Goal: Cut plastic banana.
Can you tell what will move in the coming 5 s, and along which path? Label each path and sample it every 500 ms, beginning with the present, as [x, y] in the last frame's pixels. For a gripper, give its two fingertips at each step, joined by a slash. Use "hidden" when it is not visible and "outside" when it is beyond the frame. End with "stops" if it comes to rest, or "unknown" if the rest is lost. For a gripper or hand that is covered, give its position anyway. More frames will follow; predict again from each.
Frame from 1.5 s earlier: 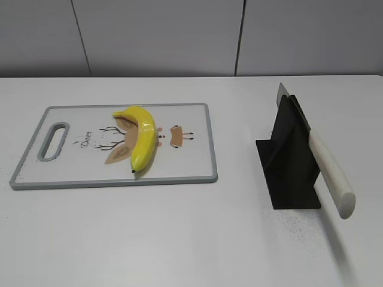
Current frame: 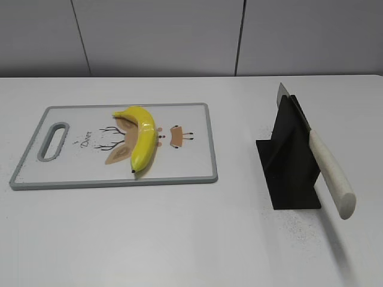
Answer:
knife with white handle: [315, 149] [315, 149] [315, 149] [315, 149] [315, 149] [315, 149] [321, 140] [325, 120] [321, 67] [287, 36] [238, 25]
robot's right gripper: outside outside outside [347, 160]/outside [310, 182]/[350, 176] [321, 194]/[334, 194] [322, 190]/[335, 190] [333, 166]/[347, 167] [343, 112]/[357, 111] [311, 70]/[322, 66] [273, 50]/[281, 45]

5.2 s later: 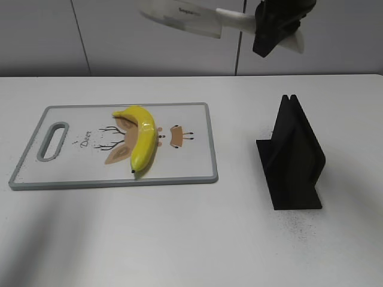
knife with white handle: [218, 23] [187, 52] [164, 75] [163, 78] [164, 105] [164, 119] [163, 102] [161, 74] [166, 58] [185, 37] [228, 23]
robot's left gripper: outside [29, 25]/[30, 54] [91, 67]/[87, 91] [93, 81]/[93, 82] [103, 107]/[103, 107] [115, 139]/[115, 140] [109, 117]/[109, 117] [105, 89]/[105, 98] [91, 24]/[100, 55] outside/[30, 5] outside
robot's right gripper: [262, 50]/[267, 44] [234, 78]/[234, 72] [226, 87]/[225, 80] [224, 85]/[224, 78] [218, 113]/[217, 107] [218, 136]/[218, 130] [216, 111]/[215, 105] [215, 90]/[215, 84] [217, 76]/[217, 70] [232, 50]/[236, 45] [252, 30]/[261, 27]

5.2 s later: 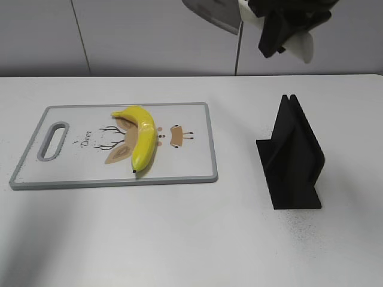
knife with white handle: [245, 17] [294, 80] [326, 103] [350, 117] [357, 123] [337, 132] [325, 139] [322, 145] [319, 148] [317, 150] [316, 151]
robot's right gripper: [267, 48]/[277, 45] [315, 116]/[326, 113] [351, 153]/[364, 151] [382, 181]/outside [375, 184]/outside [343, 179]/[356, 180] [328, 179]/[340, 180] [325, 185]/[337, 187] [308, 176]/[350, 180] [315, 107]/[363, 98] outside

